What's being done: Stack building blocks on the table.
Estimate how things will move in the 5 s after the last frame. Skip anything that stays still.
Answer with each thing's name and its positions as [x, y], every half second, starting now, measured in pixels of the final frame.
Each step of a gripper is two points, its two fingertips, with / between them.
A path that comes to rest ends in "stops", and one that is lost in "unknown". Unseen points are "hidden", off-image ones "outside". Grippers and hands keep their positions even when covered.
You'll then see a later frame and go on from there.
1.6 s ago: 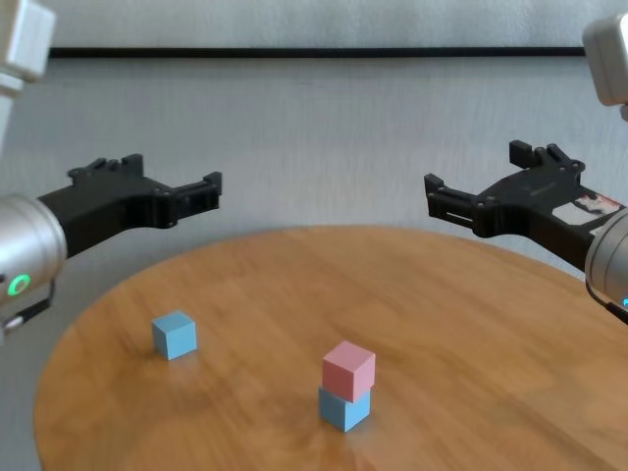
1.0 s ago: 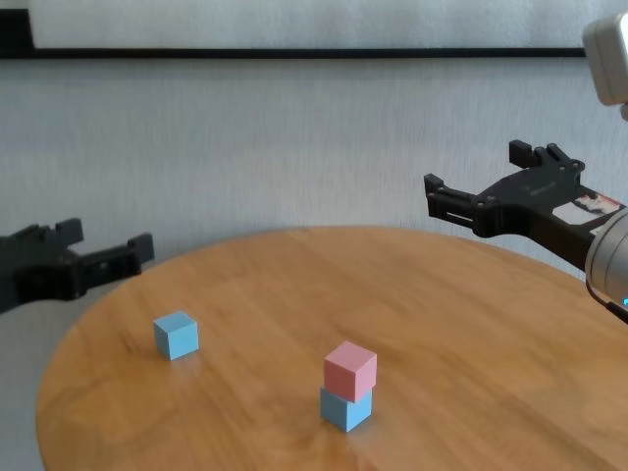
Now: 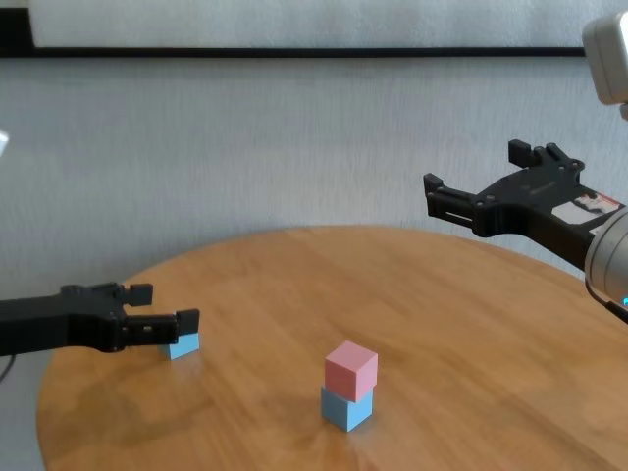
robot's left gripper: [148, 291]/[191, 315] [142, 297]/[182, 324] [142, 293]/[181, 320] [144, 294]/[182, 320] [148, 303]/[183, 332] [152, 306]/[185, 336] [152, 305]/[185, 336] [152, 305]/[185, 336] [153, 305]/[185, 335] [157, 308]/[183, 332] [161, 312]/[177, 327]

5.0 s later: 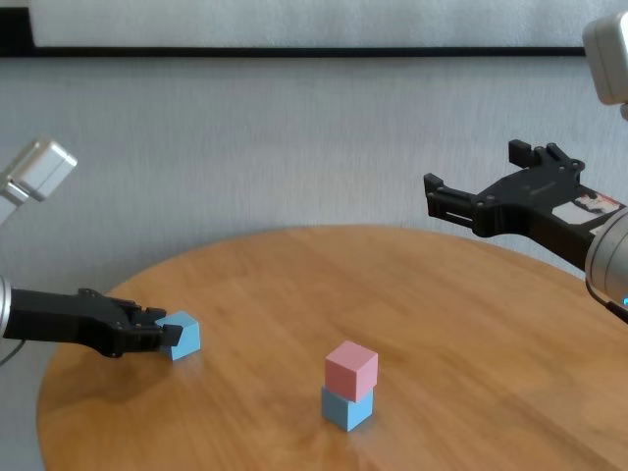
light blue cube: [178, 336] [176, 331] [174, 326] [199, 293] [224, 261] [250, 250] [280, 273] [316, 290] [341, 312] [348, 325] [343, 326]
robot's left gripper: [161, 312]/[177, 327] [161, 312]/[174, 324] [159, 299]/[172, 311] [161, 255]/[172, 270] [192, 219]/[198, 238] [252, 226]/[254, 246] [281, 249]/[282, 269] [309, 260]/[313, 278] [333, 282]/[337, 301] [340, 294]/[344, 314] [339, 299]/[343, 318]

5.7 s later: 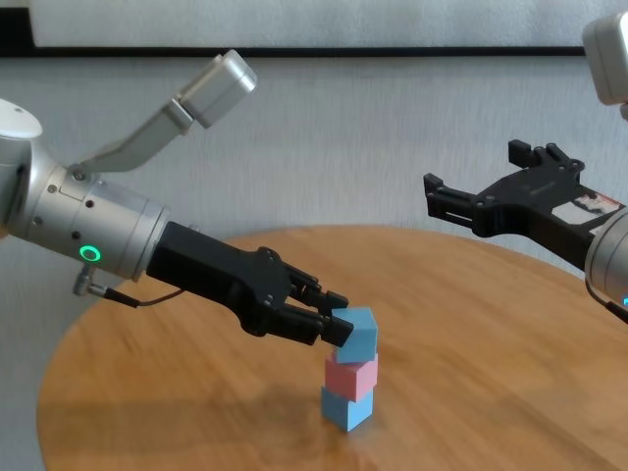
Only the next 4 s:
light blue cube: [354, 335] [348, 328] [352, 322] [354, 331] [355, 338] stops
robot's left gripper: [344, 303]/[349, 322] [342, 296]/[347, 315] [342, 292]/[348, 310] [345, 301]/[350, 319] [345, 306]/[350, 324] [346, 305]/[352, 325] [348, 292]/[357, 324] [347, 228]/[367, 266] [298, 138]/[341, 164]

